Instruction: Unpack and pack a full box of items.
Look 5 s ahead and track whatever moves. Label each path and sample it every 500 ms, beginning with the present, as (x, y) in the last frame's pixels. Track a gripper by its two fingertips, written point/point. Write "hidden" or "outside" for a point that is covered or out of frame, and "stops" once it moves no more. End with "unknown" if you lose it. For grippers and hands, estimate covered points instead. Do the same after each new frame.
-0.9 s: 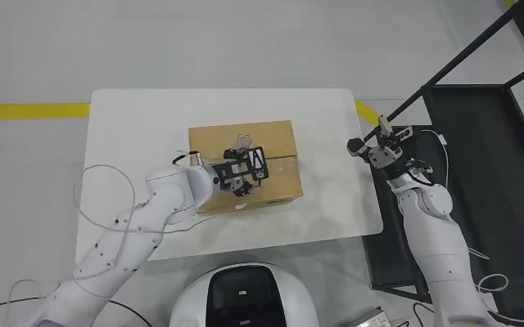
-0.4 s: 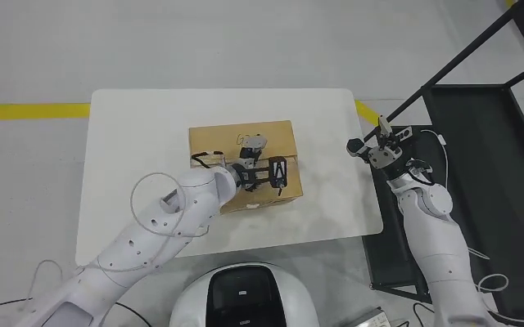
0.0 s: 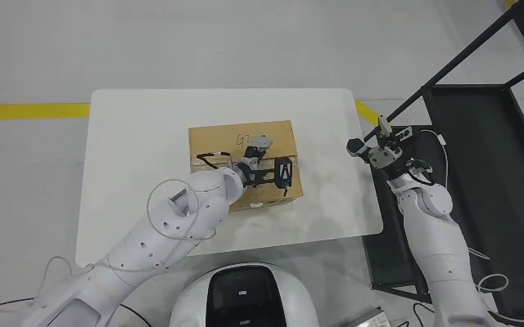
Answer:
brown cardboard box: (245, 166) (245, 166) (245, 166) (245, 166) (245, 166) (245, 166) (245, 166) (249, 166) (251, 167) (252, 167) (255, 167)
robot's left gripper: (265, 138)/(266, 179) (271, 161)/(270, 166) (280, 164)/(280, 165) (277, 158)/(279, 192) (277, 155)/(278, 183) (277, 160)/(277, 175) (277, 168)/(277, 169) (282, 161)/(282, 161) (273, 133)/(273, 134) (285, 146)/(285, 146) (290, 151)/(290, 152)

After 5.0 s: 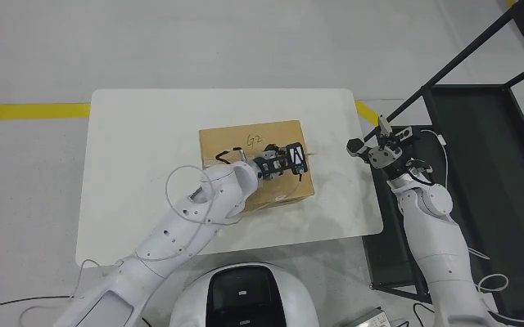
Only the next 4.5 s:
robot's left gripper: (290, 151)/(290, 152) (293, 162)/(294, 162) (291, 133)/(303, 172) (249, 122)/(271, 173) (185, 118)/(214, 170) (166, 118)/(195, 167) (117, 109)/(155, 146) (85, 106)/(131, 132) stops
robot's right gripper: (385, 115)/(348, 139) (385, 115)/(348, 139) (385, 115)/(348, 139) (385, 115)/(348, 139) (330, 114)/(306, 145) (306, 111)/(287, 144) (254, 124)/(247, 158) (215, 141)/(221, 171) (203, 142)/(218, 169) (232, 140)/(247, 167)

